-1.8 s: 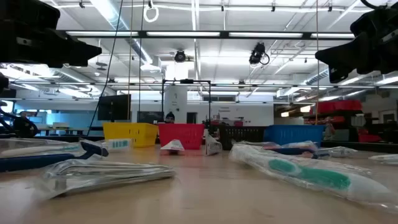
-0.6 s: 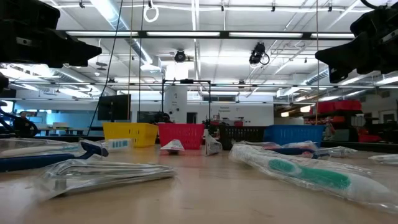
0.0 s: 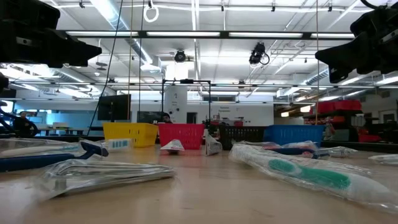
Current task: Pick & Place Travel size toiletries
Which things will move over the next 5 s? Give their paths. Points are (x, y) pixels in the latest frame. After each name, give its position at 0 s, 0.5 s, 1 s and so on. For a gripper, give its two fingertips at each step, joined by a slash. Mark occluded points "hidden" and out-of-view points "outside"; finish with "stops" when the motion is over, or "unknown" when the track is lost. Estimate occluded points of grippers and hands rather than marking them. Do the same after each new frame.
robot's left gripper: (100, 53)/(97, 52) (100, 53)/(97, 52) (100, 53)/(97, 52) (100, 53)/(97, 52) (100, 53)/(97, 52) (100, 53)/(97, 52) (100, 53)/(97, 52) (100, 53)/(97, 52) (100, 51)/(97, 50) (101, 41)/(97, 39) (109, 54)/(107, 51)

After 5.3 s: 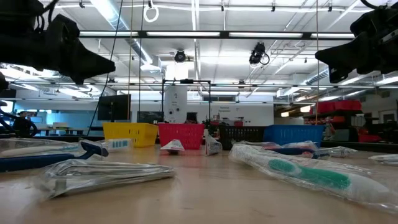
small toiletry bottle: hidden hidden hidden hidden hidden (127, 126) (141, 107) (132, 113) hidden hidden hidden
robot's left gripper: (115, 71)/(114, 67) (109, 114)/(109, 111) (102, 136)/(102, 134) (104, 148)/(104, 146) (109, 151)/(109, 151) (138, 124)/(138, 123) (153, 105)/(155, 106) (133, 117)/(135, 118) (134, 121)/(136, 122) (136, 120)/(140, 121) (151, 108)/(155, 108)
robot's right gripper: (317, 55)/(317, 56) (317, 55)/(317, 56) (315, 43)/(315, 43) (307, 52)/(307, 52) (299, 51)/(299, 52) (291, 44)/(292, 46) (289, 47)/(290, 48) (277, 49)/(277, 51) (240, 68)/(241, 69) (221, 84)/(222, 85) (220, 82)/(220, 83)

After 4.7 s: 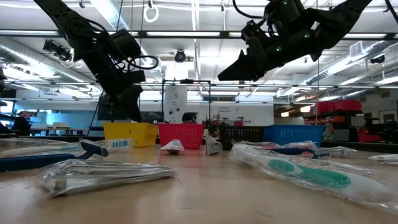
robot's left gripper: (136, 120)/(141, 121) (164, 94)/(168, 93) (172, 87)/(174, 86) (172, 88)/(174, 86) (173, 87)/(175, 86) (173, 88)/(174, 86) (173, 88)/(174, 86) (173, 87)/(175, 85) (176, 82)/(180, 79) (163, 93)/(163, 85) (119, 117)/(120, 113)
robot's right gripper: (218, 77)/(218, 78) (220, 83)/(220, 84) (212, 68)/(212, 69) (211, 66)/(211, 68) (210, 62)/(210, 64) (209, 59)/(209, 61) (211, 66)/(213, 71) (219, 85)/(221, 92) (220, 89)/(223, 93) stops

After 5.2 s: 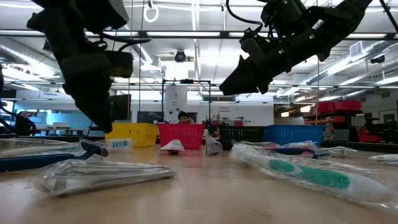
wrapped white and blue toothbrush: (65, 148) (67, 147) (104, 133) (190, 80) (191, 109) (189, 124) (190, 129) stops
robot's left gripper: (109, 133)/(110, 131) (102, 158)/(102, 159) (138, 129)/(139, 129) (204, 71)/(205, 71) (197, 109)/(198, 109) (193, 121)/(196, 121) (195, 116)/(201, 114) (172, 92)/(174, 88) (130, 91)/(123, 84) (60, 96)/(38, 87) outside

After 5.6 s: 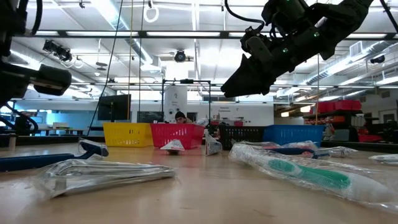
clear packet of cotton swabs: hidden hidden (79, 148) (78, 148) (79, 148) (83, 148) (104, 139) (158, 108) (217, 67) (245, 96) (238, 120)
robot's left gripper: outside outside (76, 133)/(61, 135) (87, 130)/(68, 132) (90, 138)/(58, 141) (93, 156)/(63, 160) (98, 150)/(81, 152) (180, 102)/(173, 104) (226, 61)/(227, 59) (248, 105)/(251, 104) (233, 130)/(237, 130)
robot's right gripper: (221, 90)/(225, 95) (221, 90)/(225, 95) (221, 90)/(225, 95) (221, 90)/(225, 95) (221, 90)/(225, 95) (220, 89)/(224, 93) (220, 89)/(224, 93) (259, 91)/(263, 95) (277, 95)/(280, 98) stops

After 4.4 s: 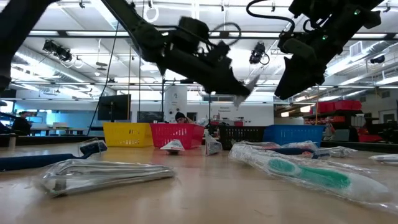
clear packet of cotton swabs: (246, 91) (239, 115) hidden hidden hidden hidden hidden hidden hidden hidden hidden
blue disposable razor: (292, 152) (292, 152) (292, 152) (292, 152) (292, 152) (294, 152) (297, 152) (300, 152) (302, 152) (295, 143) (279, 114)
robot's left gripper: (246, 95)/(249, 94) (233, 130)/(237, 130) (232, 128)/(239, 129) (216, 96)/(221, 95) (180, 101)/(185, 99) (173, 110)/(178, 108) stops
robot's right gripper: (276, 95)/(281, 98) (276, 94)/(281, 98) (274, 93)/(279, 97) (274, 93)/(279, 97) (276, 104)/(278, 109) (272, 135)/(267, 138) (274, 145)/(273, 144) (293, 159)/(293, 156) (293, 158)/(293, 157) (284, 149)/(284, 149) (268, 87)/(270, 87)

